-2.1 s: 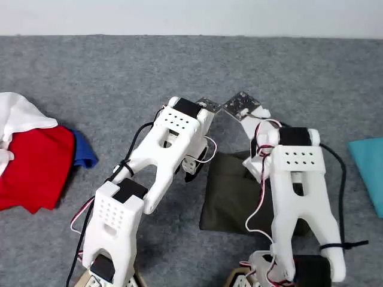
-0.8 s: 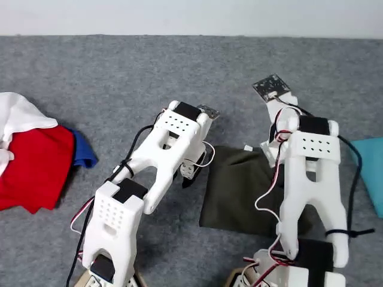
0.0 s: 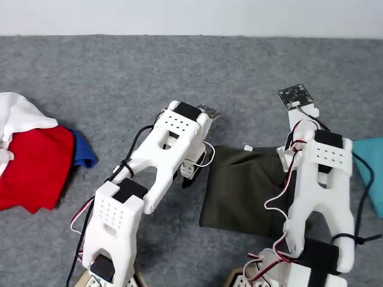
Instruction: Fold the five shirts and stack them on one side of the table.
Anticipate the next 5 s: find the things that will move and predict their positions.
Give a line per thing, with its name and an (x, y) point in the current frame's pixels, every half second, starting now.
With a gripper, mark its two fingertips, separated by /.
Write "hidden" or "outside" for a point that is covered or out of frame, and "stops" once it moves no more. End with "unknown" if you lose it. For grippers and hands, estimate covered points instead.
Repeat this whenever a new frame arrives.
dark olive folded shirt: (254, 191) (254, 191) (254, 191) (254, 191) (254, 191) (254, 191) (254, 191) (254, 191) (254, 191) (254, 190) (277, 183)
left gripper: (183, 188)/(172, 179) (183, 188)/(172, 179) (183, 188)/(172, 179) (183, 188)/(172, 179) (183, 188)/(172, 179) (183, 188)/(172, 179) (180, 195)/(167, 185) stops
right gripper: (290, 187)/(301, 184) (285, 187)/(296, 184) (285, 188)/(295, 185) (284, 189)/(294, 186) (284, 189)/(293, 186) (285, 182)/(296, 180) (293, 182)/(308, 183) (289, 198)/(309, 200) (283, 207)/(301, 210) (283, 205)/(292, 206) (305, 197)/(311, 199)

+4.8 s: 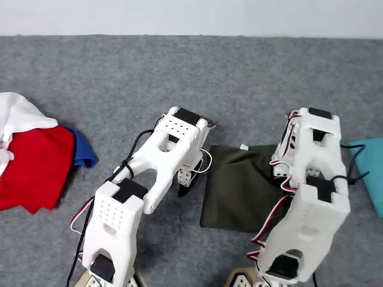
dark olive folded shirt: (254, 189) (312, 174) (365, 172) (378, 191) (378, 190) (378, 189) (378, 189) (378, 186) (378, 184) (378, 183) (378, 174)
left gripper: (179, 197)/(166, 187) (179, 197)/(166, 187) (179, 197)/(166, 187) (179, 197)/(166, 187) (179, 197)/(166, 187) (179, 197)/(166, 187) (176, 202)/(165, 193) (174, 205)/(164, 197) stops
right gripper: (285, 202)/(291, 203) (335, 190)/(341, 192) (376, 181)/(381, 182) outside outside outside outside (376, 173)/(382, 178) (376, 177)/(382, 181) (376, 181)/(382, 185) outside

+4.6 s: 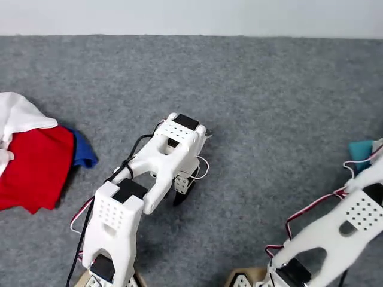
dark olive folded shirt: (378, 182) (378, 172) (377, 161) stops
white shirt: (14, 123) (14, 123) (14, 123) (14, 123) (14, 123) (14, 123) (14, 122) (51, 121) (122, 130) (165, 149) (165, 149)
left gripper: (174, 205)/(164, 197) (174, 205)/(164, 197) (174, 205)/(164, 197) (161, 174)/(146, 166) outside outside outside (53, 118)/(48, 120) (137, 107)/(127, 111) (176, 129)/(159, 133) (110, 160)/(87, 168)
right gripper: (376, 182)/(382, 185) outside outside (354, 138)/(372, 142) (326, 141)/(346, 145) (297, 154)/(321, 155) (285, 179)/(312, 174) (283, 197)/(311, 189) (281, 208)/(312, 199) (281, 213)/(315, 204) (223, 204)/(252, 192)

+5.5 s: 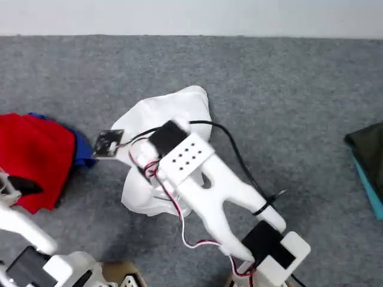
white shirt: (165, 149) (166, 149) (203, 145) (217, 154) (231, 162) (242, 169) stops
left gripper: (44, 191)/(15, 203) (41, 193)/(13, 204) (45, 190)/(16, 203) (55, 191)/(25, 204) (65, 193)/(33, 204) (72, 194)/(41, 205) (72, 194)/(41, 205) (72, 194)/(41, 205) (78, 195)/(46, 205) (84, 196)/(52, 205) (89, 197)/(57, 206)
right gripper: (165, 194)/(189, 179) (181, 189)/(193, 180) (247, 167)/(253, 164) (238, 190)/(250, 182) (229, 212)/(247, 200) (224, 228)/(245, 213) (238, 199)/(259, 190) (230, 207)/(247, 197) (229, 200)/(242, 192) (228, 193)/(238, 187) (227, 187)/(233, 182)

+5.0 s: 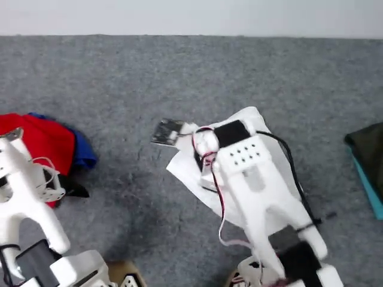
white shirt: (242, 169) (253, 157) (272, 171) (271, 173) (271, 171) (267, 163) (250, 139) (247, 141) (245, 144) stops
left gripper: (89, 197)/(57, 206) (120, 189)/(80, 200) (166, 185)/(125, 182) (202, 174)/(172, 169) (196, 166)/(181, 160) (198, 130)/(191, 132) (189, 77)/(184, 78) (165, 77)/(150, 81) (166, 97)/(143, 99) (201, 146)/(175, 139) (243, 163)/(227, 155)
right gripper: (227, 187)/(233, 182) (306, 126)/(314, 124) (375, 167)/(380, 171) (360, 196)/(366, 200) (350, 202)/(358, 209) (349, 202)/(359, 212) (348, 202)/(362, 215) (346, 206)/(361, 219) (337, 216)/(357, 225) (333, 220)/(354, 228) (331, 221)/(352, 228)

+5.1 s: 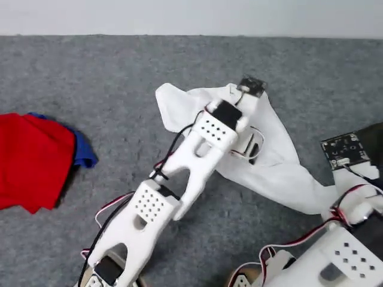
white shirt: (245, 144) (244, 142) (240, 139) (239, 139) (239, 139) (239, 139) (241, 138) (252, 139) (278, 147) stops
left gripper: (252, 164)/(238, 157) (229, 155)/(221, 153) (172, 131)/(160, 130) (152, 132)/(129, 136) (140, 142)/(109, 150) (139, 150)/(107, 159) (148, 154)/(116, 161) (176, 169)/(143, 169) (208, 179)/(174, 173) (259, 187)/(226, 178) (281, 203)/(265, 196)
right gripper: (330, 221)/(352, 228) (330, 221)/(352, 228) (330, 221)/(352, 228) (292, 203)/(316, 201) (248, 180)/(273, 172) (224, 166)/(247, 158) (242, 152)/(253, 148) (285, 152)/(291, 151) (336, 172)/(345, 174) (358, 195)/(372, 200) (365, 212)/(378, 219)

